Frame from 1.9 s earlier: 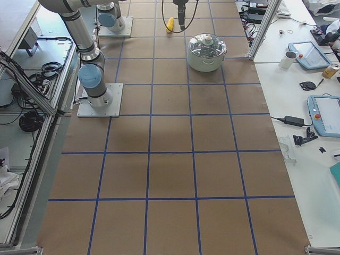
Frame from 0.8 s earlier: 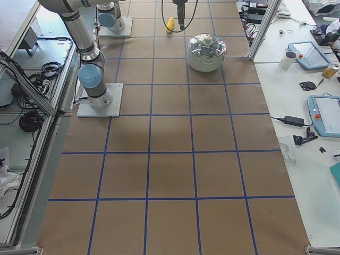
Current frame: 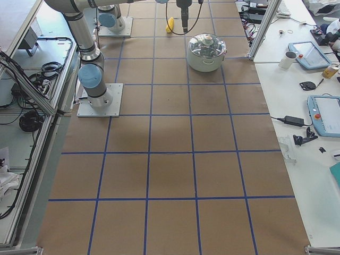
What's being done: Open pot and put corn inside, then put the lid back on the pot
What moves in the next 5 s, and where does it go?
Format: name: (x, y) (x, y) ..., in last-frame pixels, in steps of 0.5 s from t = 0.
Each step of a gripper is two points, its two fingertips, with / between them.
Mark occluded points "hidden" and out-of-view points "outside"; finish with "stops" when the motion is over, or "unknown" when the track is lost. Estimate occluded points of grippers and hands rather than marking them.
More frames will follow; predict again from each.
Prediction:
glass pot lid: (207, 45) (207, 45) (207, 45) (207, 45) (207, 45) (206, 42) (205, 38) (204, 35) (188, 35) (182, 35) (181, 35)
robot's left gripper: outside outside outside outside outside outside/(181, 1) (168, 9)/(179, 12) (166, 17)/(176, 20) (168, 22)/(178, 24) (167, 24)/(178, 27) (167, 25)/(177, 28)
robot's right gripper: (186, 24)/(186, 33) (203, 28)/(203, 37) (207, 36)/(208, 44) (208, 39)/(209, 47) (209, 39)/(209, 46) (209, 40)/(210, 45) (210, 38)/(210, 42) (207, 28)/(207, 33) (190, 28)/(191, 33) (182, 27)/(182, 32) (182, 27)/(182, 33)

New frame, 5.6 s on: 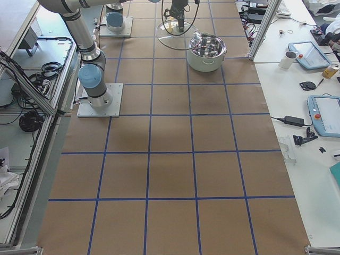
yellow corn cob: (170, 25) (170, 24) (170, 23) hidden hidden hidden (209, 11) (210, 25) (210, 37) (210, 40) (209, 43)
robot's left gripper: (166, 26)/(176, 30) (166, 26)/(175, 29) (167, 27)/(171, 28) (169, 21)/(172, 22) (180, 4)/(184, 5) outside/(194, 0) (203, 10)/(208, 10) (209, 28)/(213, 28) (208, 38)/(213, 38) (208, 40)/(213, 40) (207, 43)/(211, 43)

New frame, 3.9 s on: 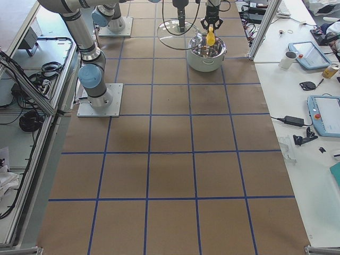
glass pot lid: (180, 35) (180, 35) (180, 35) (180, 35) (180, 35) (180, 36) (188, 35) (200, 35) (207, 38) (207, 42) (207, 44)
yellow corn cob: (210, 36) (210, 39) (209, 43) (209, 46) (208, 48) (206, 51) stops
robot's left gripper: (208, 36)/(213, 36) (208, 40)/(213, 39) (207, 42)/(212, 41) (205, 46)/(209, 45) (201, 43)/(213, 42) (202, 30)/(215, 30) (204, 11)/(217, 11) outside outside outside outside
robot's right gripper: (182, 27)/(183, 32) (182, 27)/(183, 32) (182, 27)/(183, 33) (182, 27)/(183, 33) (182, 27)/(183, 33) (183, 28)/(183, 33) (195, 28)/(195, 33) (208, 29)/(209, 34) (210, 35)/(210, 40) (210, 38)/(211, 43) (210, 40)/(210, 44)

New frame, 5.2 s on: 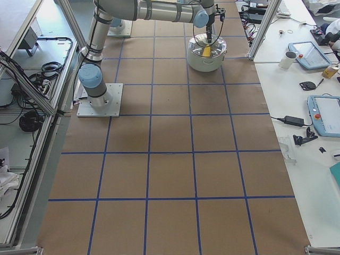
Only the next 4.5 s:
robot's right gripper: (210, 40)/(210, 44) (210, 40)/(211, 44) (210, 40)/(210, 45) (210, 40)/(210, 45) (210, 40)/(210, 45) (209, 41)/(210, 45) (209, 41)/(209, 46) (210, 34)/(210, 42) (198, 29)/(198, 38) (183, 25)/(182, 34)

